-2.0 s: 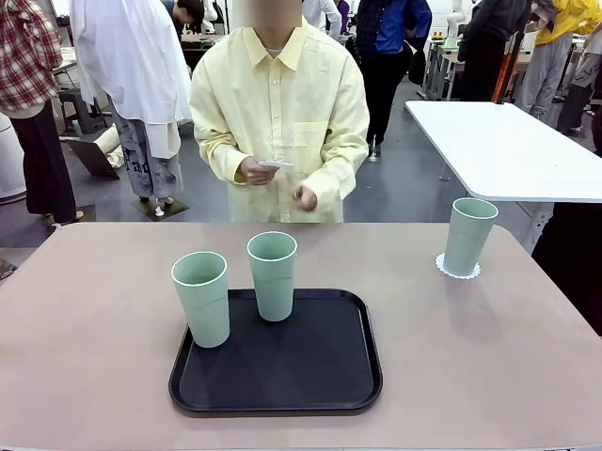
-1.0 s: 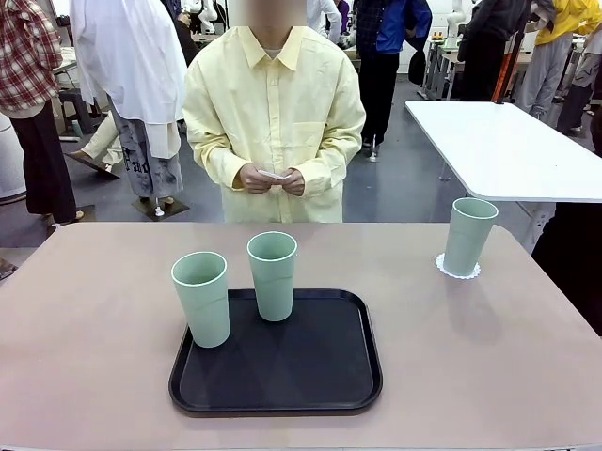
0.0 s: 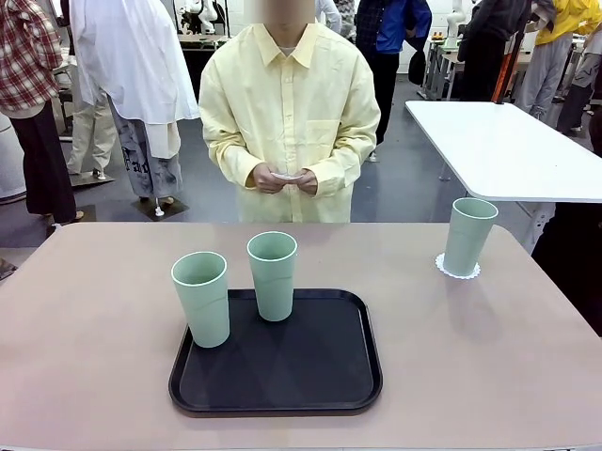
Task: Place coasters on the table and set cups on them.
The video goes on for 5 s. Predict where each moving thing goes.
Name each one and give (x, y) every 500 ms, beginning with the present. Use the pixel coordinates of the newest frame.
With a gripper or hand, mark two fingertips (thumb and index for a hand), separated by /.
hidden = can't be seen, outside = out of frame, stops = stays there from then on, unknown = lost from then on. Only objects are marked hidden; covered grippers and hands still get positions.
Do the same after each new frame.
robot's right gripper: outside (512, 185)/(520, 191) (418, 218)/(417, 247) (408, 228)/(407, 257) (406, 224)/(405, 253) (359, 241)/(363, 271) (326, 248)/(330, 273) (328, 248)/(331, 271) (326, 248)/(330, 272) (318, 259)/(323, 284) (308, 268)/(311, 294)

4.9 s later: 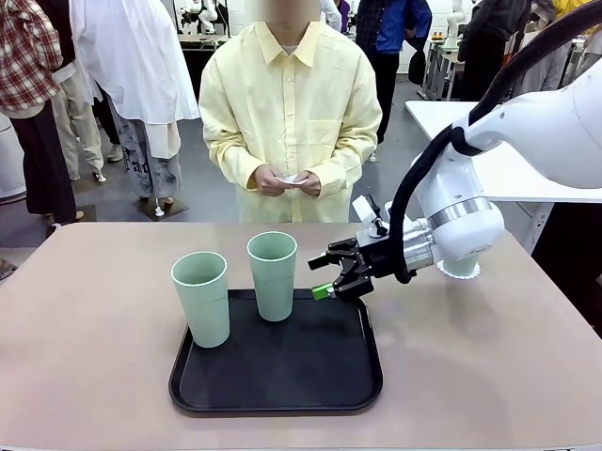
light green cup: (273, 275) (273, 275) (272, 275) (270, 276) (268, 276) (267, 277) (267, 270) (268, 261) (269, 252) (272, 199) (271, 189)
robot's right gripper: (310, 267)/(314, 293) (296, 274)/(300, 301) (286, 276)/(290, 304) (278, 280)/(282, 308) (274, 278)/(277, 305) (268, 279)/(270, 306) (258, 285)/(259, 304) (256, 288)/(257, 300) (260, 255)/(260, 275) (265, 207)/(262, 221) (266, 198)/(262, 209)

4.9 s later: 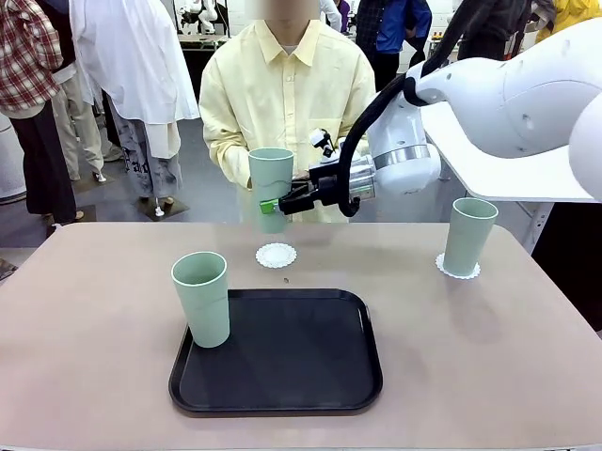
light green cup: (272, 189) (270, 191) (277, 198) (279, 206) (277, 215) (277, 221) (276, 224) stops
robot's right gripper: (266, 198)/(262, 208) (266, 199)/(261, 209) (267, 208)/(268, 223) (273, 209)/(274, 225) (270, 221)/(270, 236) (271, 224)/(271, 240) (270, 228)/(270, 243) (270, 230)/(270, 246) (271, 229)/(272, 247) (277, 234)/(278, 252) (296, 238)/(296, 255)

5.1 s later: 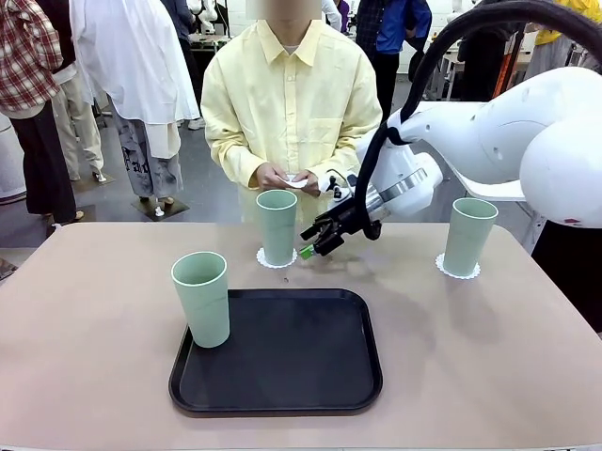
white scalloped coaster: (293, 180) (293, 180) (293, 180) (293, 180) (293, 180) (293, 180) (293, 180) (293, 180) (292, 179) (292, 179) (263, 180)
hand on the left: (288, 178)/(291, 186) (288, 178)/(291, 186) (288, 178)/(291, 186) (288, 178)/(291, 186) (288, 178)/(291, 186) (288, 178)/(291, 186) (288, 178)/(291, 186) (288, 178)/(292, 186) (286, 178)/(290, 186) (286, 177)/(290, 185) (256, 176)/(262, 186)
robot's right gripper: (302, 239)/(301, 255) (334, 218)/(327, 237) (383, 203)/(370, 229) (386, 192)/(369, 219) (387, 194)/(370, 221) (387, 194)/(370, 221) (404, 198)/(383, 221) (495, 225)/(466, 224) (490, 211)/(478, 195) (492, 216)/(480, 201) (496, 221)/(487, 201)

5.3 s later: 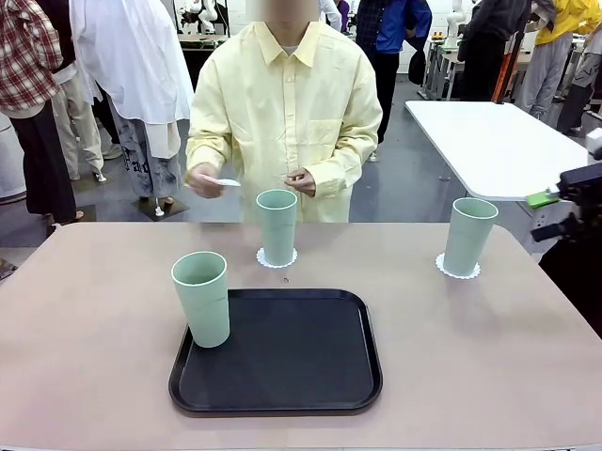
white scalloped coaster: (221, 181) (134, 243) (110, 270) (109, 276) stops
hand on the left: (214, 178)/(222, 188) (132, 239)/(120, 235) (108, 268)/(92, 258) (115, 261)/(93, 245) (165, 236)/(150, 228) (225, 209)/(219, 210) (285, 181)/(289, 193) (287, 185)/(290, 196) outside outside outside
hand on the right: (288, 175)/(286, 182) (289, 176)/(287, 183) (289, 176)/(287, 183) (288, 175)/(287, 182) (283, 177)/(282, 185) (277, 179)/(277, 188) (271, 181)/(271, 191) (272, 184)/(273, 194) outside outside outside
robot's left gripper: outside outside outside outside outside (56, 198)/(55, 199) (69, 244)/(83, 215) (74, 249)/(87, 217) (81, 247)/(98, 215) (120, 276)/(141, 239) (141, 289)/(155, 256)
robot's right gripper: (539, 238)/(533, 204) (562, 244)/(563, 203) (554, 248)/(562, 206) stops

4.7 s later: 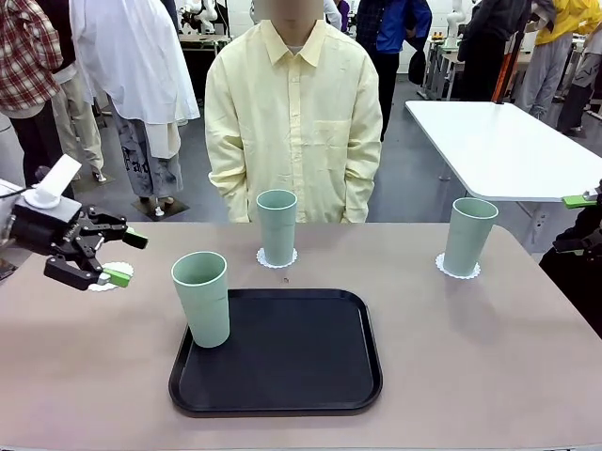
robot's left gripper: (130, 282)/(148, 246) (143, 297)/(157, 264) (143, 297)/(157, 265) (148, 295)/(164, 263) (161, 303)/(176, 270) (172, 321)/(187, 287) (176, 332)/(192, 297) (184, 339)/(200, 303) (186, 337)/(202, 301) (189, 329)/(204, 294) (201, 329)/(215, 294)

